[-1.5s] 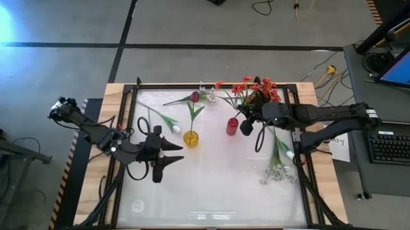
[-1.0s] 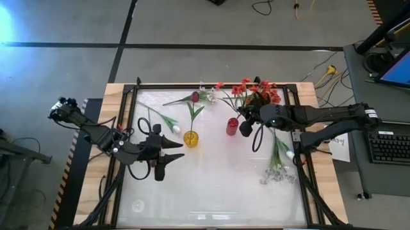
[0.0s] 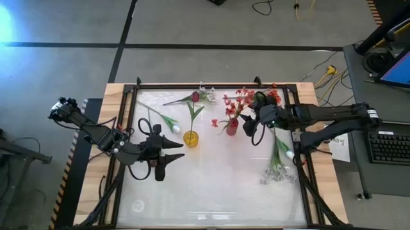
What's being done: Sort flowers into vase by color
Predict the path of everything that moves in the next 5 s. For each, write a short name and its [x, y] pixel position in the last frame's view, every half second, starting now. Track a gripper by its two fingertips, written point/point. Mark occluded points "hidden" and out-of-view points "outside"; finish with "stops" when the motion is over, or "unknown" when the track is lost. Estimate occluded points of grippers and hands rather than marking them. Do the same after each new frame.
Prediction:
robot's left gripper: [183, 146]/[184, 154] [183, 146]/[184, 154] [186, 149]/[187, 157] [186, 149]/[187, 156] [168, 150]/[170, 156] [156, 151]/[159, 156] [154, 150]/[158, 155] [155, 148]/[159, 153] [158, 149]/[162, 154] [162, 150]/[165, 155] [162, 149]/[166, 154]
robot's right gripper: [241, 115]/[248, 107] [246, 126]/[254, 118] [251, 140]/[257, 133] [255, 149]/[261, 142] [263, 157]/[269, 150] [264, 155]/[271, 149] [266, 162]/[272, 156] [275, 152]/[282, 148] [273, 151]/[279, 148] [274, 151]/[281, 148] [272, 154]/[280, 151]

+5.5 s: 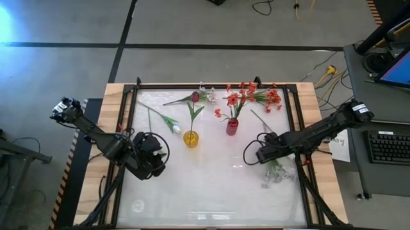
red flower bunch: [236, 102] [236, 102] [235, 102] [232, 102] [229, 101] [227, 98] [218, 96] [199, 105] [183, 111] [177, 115] [169, 124]
robot's right gripper: [268, 155]/[273, 153] [262, 155]/[266, 153] [240, 132]/[247, 125] [228, 121]/[236, 113] [230, 116]/[233, 113] [230, 113]/[231, 112] [227, 103]/[227, 103] [201, 118]/[201, 117] [188, 122]/[189, 121] [188, 124]/[189, 121] [194, 127]/[198, 117]

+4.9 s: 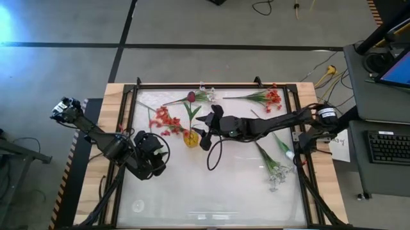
white flower bunch: [273, 166] [273, 166] [273, 166] [273, 166] [274, 165] [270, 170] [265, 183] [259, 184] [256, 184] [256, 181] [250, 179]
robot's left gripper: [164, 146]/[167, 152] [155, 165]/[157, 171] [156, 180]/[156, 187] [164, 175]/[164, 183] [177, 176]/[177, 184] [194, 171]/[194, 179] [213, 165]/[212, 175] [216, 168]/[215, 177] [216, 168]/[216, 171] [217, 170]/[217, 171] [215, 172]/[215, 172]
robot's right gripper: [192, 127]/[196, 119] [219, 131]/[223, 121] [256, 158]/[262, 151] [262, 160]/[270, 153] [263, 158]/[266, 156] [259, 166]/[259, 165] [250, 181]/[250, 180] [239, 181]/[239, 180] [238, 181]/[238, 180] [237, 180]/[239, 173] [251, 148]/[253, 138]

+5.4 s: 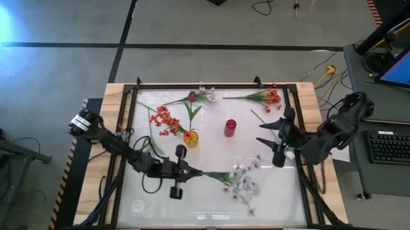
white flower bunch: [237, 180] [238, 173] [239, 167] [237, 146] [235, 117] [236, 94] [235, 99] [234, 105] stops
robot's left gripper: [202, 173]/[202, 173] [201, 170]/[201, 170] [203, 165]/[203, 165] [204, 162]/[204, 166] [205, 163]/[205, 173] [199, 159]/[199, 168] [198, 154]/[199, 162] [196, 154]/[198, 162] [195, 154]/[196, 162] stops
robot's right gripper: [257, 138]/[259, 127] [228, 172]/[228, 160] [206, 172]/[206, 161] [206, 164]/[206, 163] [225, 121]/[225, 121] [229, 106]/[229, 106] [229, 111]/[230, 109] [235, 120]/[239, 114] [251, 128]/[258, 124] [268, 135]/[276, 131] [273, 141]/[280, 137]

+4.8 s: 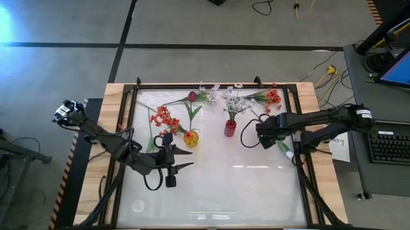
white tulip: [281, 144] [280, 144] [275, 158] [271, 173] [263, 182] [254, 186] [244, 191] [229, 180] [214, 168] [233, 182] [236, 187]
robot's left gripper: [193, 154]/[193, 162] [193, 154]/[193, 162] [195, 156]/[196, 164] [204, 162]/[205, 173] [225, 170]/[224, 180] [229, 169]/[227, 176] [227, 173]/[227, 173] [212, 166]/[212, 166] [191, 166]/[191, 166] [208, 175]/[208, 175] [212, 177]/[212, 177]
robot's right gripper: [272, 139]/[280, 134] [274, 143]/[280, 139] [276, 144]/[276, 144] [271, 170]/[271, 170] [260, 186]/[261, 186] [249, 194]/[249, 194] [243, 191]/[244, 187] [250, 171]/[250, 162] [250, 166]/[252, 158] [220, 183]/[219, 171] [213, 185]/[212, 176]

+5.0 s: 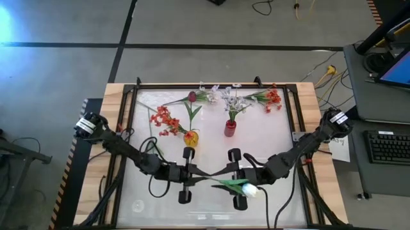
white tulip: [236, 187] [237, 178] [238, 135] [242, 107] [241, 103] [240, 105] [239, 107] [238, 110] [240, 112] stops
robot's left gripper: [212, 177]/[212, 177] [215, 173]/[215, 179] [208, 168]/[206, 182] [202, 166]/[201, 178] [195, 160]/[194, 171] [189, 153]/[190, 165] [189, 152]/[190, 163] [189, 152]/[190, 163] [189, 152]/[190, 163] [189, 152]/[190, 163] [174, 157]/[175, 168]
robot's right gripper: [213, 185]/[212, 176] [213, 180]/[213, 180] [229, 137]/[229, 137] [234, 108]/[234, 108] [230, 105]/[230, 105] [230, 109]/[230, 109] [230, 112]/[230, 111] [230, 114]/[231, 112] [234, 122]/[238, 115] [241, 125]/[246, 117] [244, 125]/[248, 117]

